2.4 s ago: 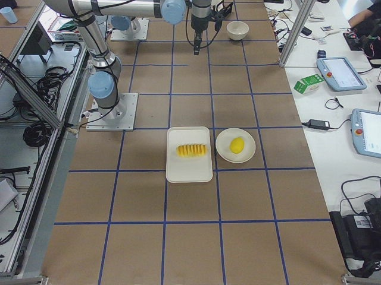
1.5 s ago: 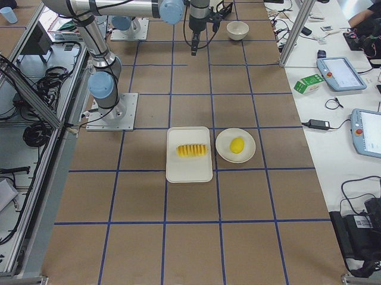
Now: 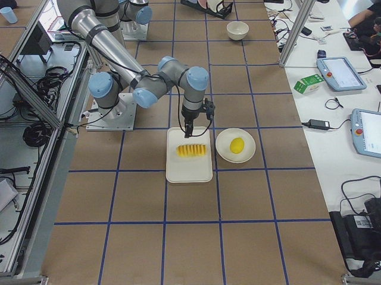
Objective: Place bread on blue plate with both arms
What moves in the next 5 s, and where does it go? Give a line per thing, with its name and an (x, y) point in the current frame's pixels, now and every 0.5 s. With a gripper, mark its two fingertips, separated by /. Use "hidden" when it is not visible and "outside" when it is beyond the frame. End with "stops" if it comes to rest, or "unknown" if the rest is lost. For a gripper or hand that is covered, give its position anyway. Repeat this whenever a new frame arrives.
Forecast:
yellow ridged bread: (192, 150) (192, 150) (192, 150) (192, 148) (192, 147) (196, 128) (200, 101) (203, 82) stops
blue plate: hidden hidden hidden hidden hidden hidden hidden hidden hidden (195, 12) (199, 30)
right gripper: (188, 138)/(188, 134) (193, 152)/(193, 146) (195, 155)/(195, 149) (196, 153)/(196, 147) (196, 151)/(196, 146) (199, 131)/(199, 126) (204, 103)/(204, 99) (207, 84)/(207, 80) stops
left gripper: outside outside outside outside outside outside outside outside outside (195, 5)/(195, 3) (198, 23)/(198, 20)

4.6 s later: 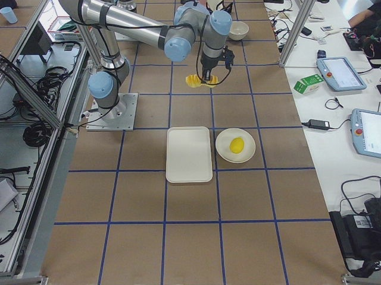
yellow ridged bread: (202, 81) (202, 81) (202, 80) (202, 76) (203, 68) (203, 60) (204, 57) (204, 59) (204, 60) stops
blue plate: (195, 12) (200, 32) (204, 53) (206, 63) stops
right gripper: (205, 83)/(205, 78) (205, 82)/(205, 78) (205, 82)/(205, 78) (205, 78)/(205, 74) (206, 70)/(206, 66) (206, 62)/(206, 58) (206, 59)/(206, 55) (206, 61)/(206, 57) (208, 61)/(208, 57) stops
left gripper: (195, 5)/(195, 3) (199, 25)/(199, 23) (202, 45)/(202, 43) (203, 52)/(203, 49) (202, 47)/(202, 44) (201, 41)/(201, 39) (200, 39)/(200, 36) (200, 39)/(200, 36) (200, 38)/(200, 35) (200, 36)/(200, 33) outside

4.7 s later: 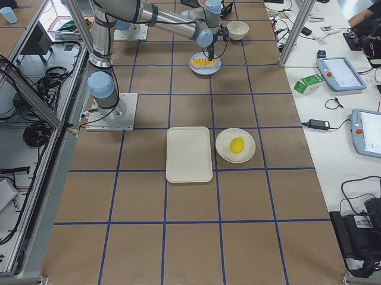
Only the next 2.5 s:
right gripper: (211, 61)/(211, 56) (207, 58)/(207, 55) (203, 56)/(203, 53) (201, 55)/(201, 52) (199, 54)/(199, 51) (198, 53)/(198, 50)

